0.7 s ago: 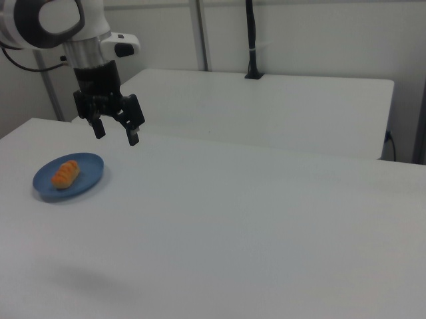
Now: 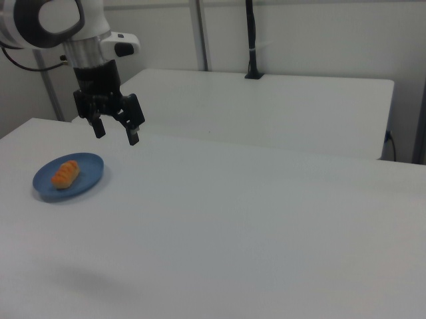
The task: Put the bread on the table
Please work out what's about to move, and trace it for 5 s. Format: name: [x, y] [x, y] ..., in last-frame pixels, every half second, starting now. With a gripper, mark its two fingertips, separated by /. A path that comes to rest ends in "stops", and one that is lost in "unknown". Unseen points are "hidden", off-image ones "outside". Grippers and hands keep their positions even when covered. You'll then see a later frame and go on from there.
golden bread loaf: [66, 175] [66, 175] [66, 175] [66, 175] [66, 175] [66, 175] [66, 175] [65, 173] [64, 171] [63, 160] [63, 146]
black robot gripper: [100, 137]/[134, 144] [77, 135]/[110, 140] [53, 133]/[86, 136] [36, 135]/[67, 136] [31, 145]/[60, 146] [40, 156]/[67, 158] [49, 167]/[74, 169] [55, 167]/[72, 170] [60, 167]/[69, 170] [61, 156]/[69, 159] [60, 142]/[69, 146]

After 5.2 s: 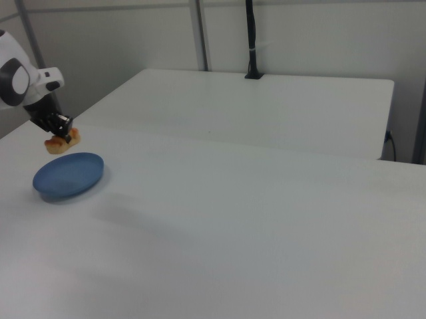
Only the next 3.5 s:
golden bread loaf: [63, 141] [82, 168] [88, 198] [83, 232] [83, 246] [84, 255] stops
black robot gripper: [60, 138]/[69, 142] [80, 165]/[89, 169] [86, 195]/[95, 200] [81, 229]/[90, 234] [78, 241]/[95, 247] [77, 248]/[103, 255] [80, 222]/[111, 228] [85, 178]/[118, 183]

